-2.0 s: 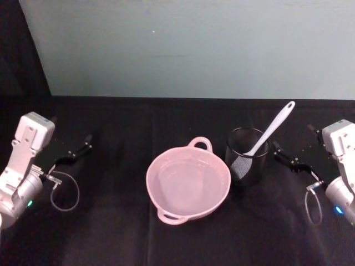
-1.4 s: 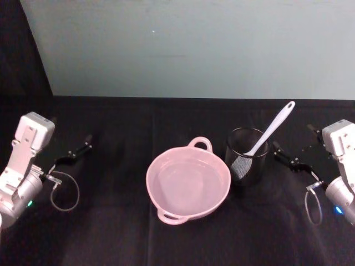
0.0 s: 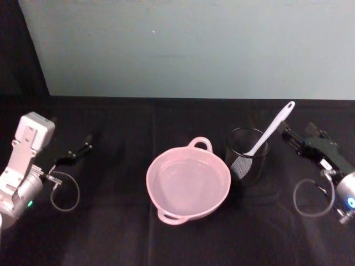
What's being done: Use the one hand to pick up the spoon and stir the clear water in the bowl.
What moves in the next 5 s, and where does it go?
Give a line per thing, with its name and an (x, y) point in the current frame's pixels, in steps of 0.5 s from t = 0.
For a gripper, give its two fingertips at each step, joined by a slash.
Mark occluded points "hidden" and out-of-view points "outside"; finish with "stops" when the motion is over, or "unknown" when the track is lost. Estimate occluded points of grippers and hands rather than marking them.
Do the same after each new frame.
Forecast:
white spatula spoon: (262, 140) (262, 140) (262, 140) (260, 128) (258, 115) (256, 105) (255, 98) (254, 91) (228, 102) (193, 124) (186, 146)
robot's right gripper: (279, 127)/(306, 128) (272, 104)/(286, 117) (272, 106)/(284, 115) (276, 111)/(282, 114) (272, 100)/(276, 100) (260, 57)/(264, 55) (256, 54)/(260, 52) (256, 54)/(261, 52) (230, 60)/(234, 58) (188, 97)/(192, 94) (182, 121)/(185, 117)

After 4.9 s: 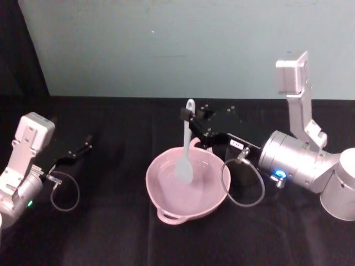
white spatula spoon: (186, 143) (183, 156) (172, 154) (185, 143) (204, 144) (180, 156) (180, 149) (208, 141) (180, 158) (165, 157) (192, 140)
robot's right gripper: (183, 115)/(187, 112) (177, 130)/(180, 127) (166, 129)/(170, 126) (179, 113)/(183, 110) (206, 114)/(210, 112) (175, 133)/(179, 130) (173, 122)/(177, 120) (208, 114)/(212, 111) (173, 136)/(177, 133) (158, 130)/(162, 126) (192, 110)/(196, 108)

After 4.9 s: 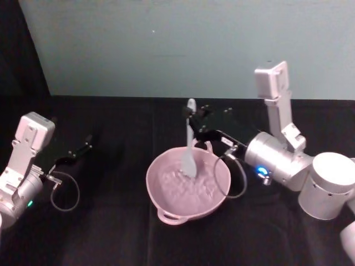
white spatula spoon: (190, 140) (208, 142) (194, 142) (180, 142) (185, 149) (183, 158) (174, 154) (192, 147) (189, 156) (172, 155) (185, 141)
robot's right gripper: (186, 112)/(190, 110) (204, 117)/(208, 114) (166, 135)/(170, 131) (167, 118)/(171, 115) (198, 111)/(202, 108) (173, 137)/(177, 134) (158, 127)/(162, 124) (194, 116)/(198, 113) (185, 133)/(189, 130) (161, 129)/(165, 126) (180, 109)/(184, 107)

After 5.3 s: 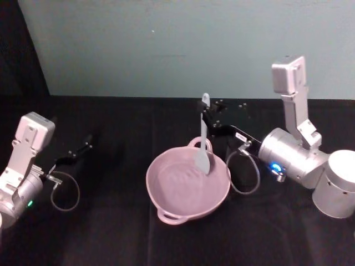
white spatula spoon: (204, 135) (192, 155) (186, 153) (182, 145) (200, 147) (176, 160) (171, 152) (191, 124) (221, 93) (242, 89) (250, 103)
robot's right gripper: (201, 107)/(204, 105) (192, 128)/(196, 125) (158, 135)/(162, 132) (175, 116)/(179, 113) (197, 116)/(201, 113) (161, 137)/(164, 133) (157, 128)/(161, 124) (182, 85)/(186, 82) (216, 57)/(221, 53) (237, 56)/(242, 53) (247, 71)/(251, 68)

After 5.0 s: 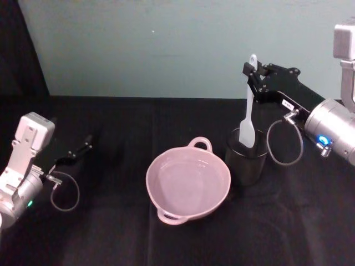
white spatula spoon: (250, 103) (252, 114) (255, 123) (257, 128) (255, 133) (257, 137) stops
robot's right gripper: (247, 71)/(251, 68) (252, 82)/(256, 80) (264, 89)/(268, 89) (267, 92)/(269, 93) (264, 98)/(267, 99) (267, 104)/(269, 104) (267, 105)/(276, 107) (278, 119)/(301, 118) (287, 126)/(317, 115) (280, 144)/(309, 131) (282, 144)/(312, 131)

